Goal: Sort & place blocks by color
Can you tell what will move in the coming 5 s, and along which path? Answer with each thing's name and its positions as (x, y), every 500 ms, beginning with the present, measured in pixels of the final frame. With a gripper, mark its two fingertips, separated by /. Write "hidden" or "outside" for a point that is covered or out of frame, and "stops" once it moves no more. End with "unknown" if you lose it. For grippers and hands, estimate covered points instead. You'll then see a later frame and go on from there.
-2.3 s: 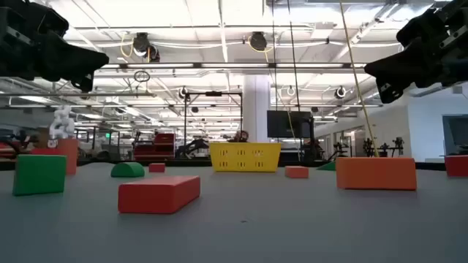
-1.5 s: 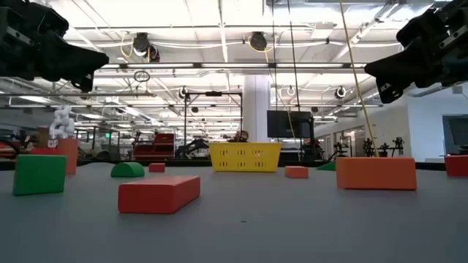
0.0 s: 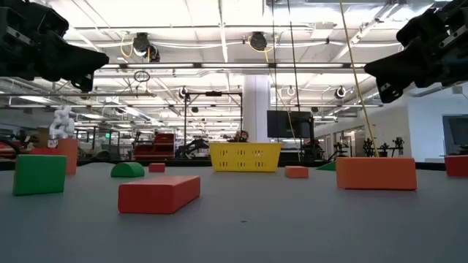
green triangular block: (332, 167) (332, 167) (332, 167) (332, 167) (332, 167) (332, 167) (331, 166) (329, 166) (328, 139) (348, 90) (379, 58)
robot's left gripper: (107, 59)/(105, 57) (107, 59)/(105, 57) (109, 63)/(107, 61) (110, 42)/(108, 40) (110, 35)/(108, 33) (110, 32)/(108, 30) (111, 39)/(109, 37) (112, 47)/(110, 45) (113, 56)/(111, 54) (117, 67)/(116, 65) (120, 69)/(120, 68)
robot's right gripper: (367, 72)/(367, 72) (364, 72)/(364, 72) (354, 68)/(351, 76) (330, 69)/(334, 74) (317, 116)/(325, 113) (330, 150)/(338, 148) (332, 167)/(338, 164) (333, 166)/(335, 164) (323, 141)/(325, 140) (339, 78)/(338, 82) outside/(467, 33)

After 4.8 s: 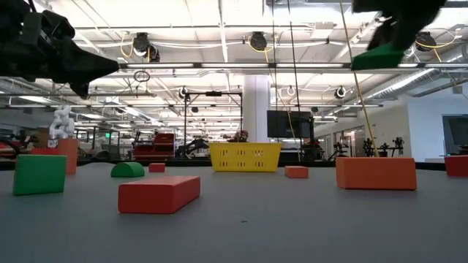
robot's left gripper: (119, 68)/(118, 66) (121, 70)/(121, 69) (121, 74)/(121, 72) (123, 95)/(123, 93) (124, 101)/(124, 99) (124, 100)/(124, 98) (129, 51)/(129, 49) (138, 46)/(134, 34) (160, 40)/(156, 22) (174, 32)/(170, 15) (174, 34)/(170, 18)
robot's right gripper: (403, 46)/(394, 58) outside outside outside outside outside outside (416, 86)/(385, 106) (401, 138)/(372, 144) (379, 135)/(358, 141) (392, 163)/(369, 163)

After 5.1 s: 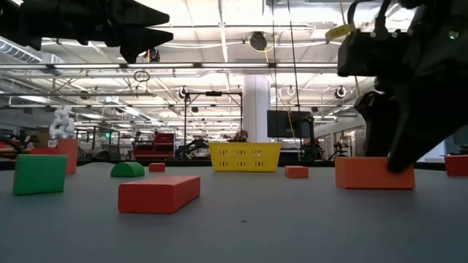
long orange block: (375, 173) (368, 172) (315, 113) (232, 33) (128, 2) (52, 8) (66, 17) hidden hidden hidden hidden
robot's left gripper: (174, 34)/(170, 18) (174, 34)/(170, 18) (174, 34)/(170, 18) (175, 40)/(175, 26) (175, 43)/(175, 29) (174, 38)/(172, 23) outside outside outside outside outside
robot's right gripper: (395, 168)/(372, 167) (385, 171)/(371, 169) (343, 129)/(330, 132) (252, 3)/(244, 17) outside outside (139, 27)/(145, 33) outside outside outside outside

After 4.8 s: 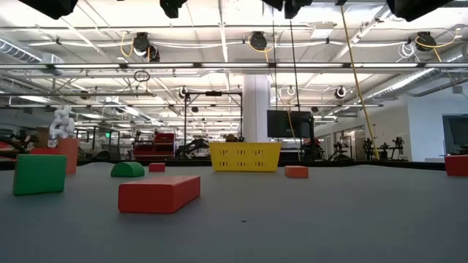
robot's left gripper: outside outside outside outside outside outside (138, 70)/(124, 29) (150, 114)/(145, 104) (138, 131)/(130, 130) (134, 162)/(124, 169) (137, 163)/(127, 169)
robot's right gripper: outside outside/(232, 6) (233, 5)/(241, 17) outside/(267, 5) outside/(288, 11) outside/(291, 11) outside/(291, 8) outside/(291, 10) stops

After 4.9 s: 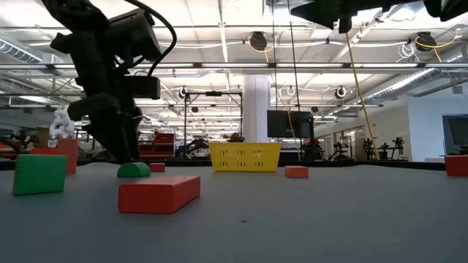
green half-round block: (134, 169) (132, 170) (131, 170) (131, 170) (131, 170) (145, 159) (212, 104) (232, 120) hidden hidden hidden
robot's left gripper: (138, 163)/(128, 168) (140, 163)/(130, 168) (147, 150)/(136, 151) (151, 166)/(136, 168) (140, 171)/(129, 174) (145, 160)/(139, 160) (217, 93)/(219, 92) (231, 110)/(239, 107) (213, 107)/(228, 102) (166, 131)/(180, 130) (156, 164)/(175, 163)
robot's right gripper: outside/(290, 12) outside/(290, 12) outside/(290, 13) outside/(290, 13) outside/(290, 13) outside/(290, 12) outside/(291, 5) outside stops

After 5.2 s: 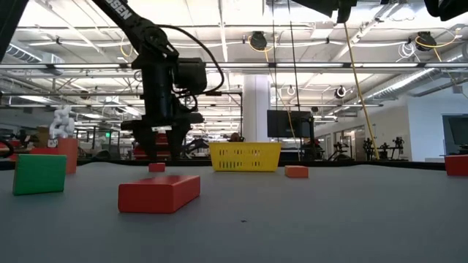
small red block: (156, 167) (146, 163) (145, 163) (143, 163) (192, 81) (222, 32) hidden hidden hidden hidden hidden
robot's left gripper: (153, 164)/(174, 164) (146, 162)/(163, 163) (138, 160)/(153, 163) (149, 163)/(152, 163) (181, 124)/(183, 122) (236, 3)/outside outside outside outside outside (236, 16)/(235, 1)
robot's right gripper: outside outside outside outside outside outside outside outside (283, 10)/(283, 13) outside outside

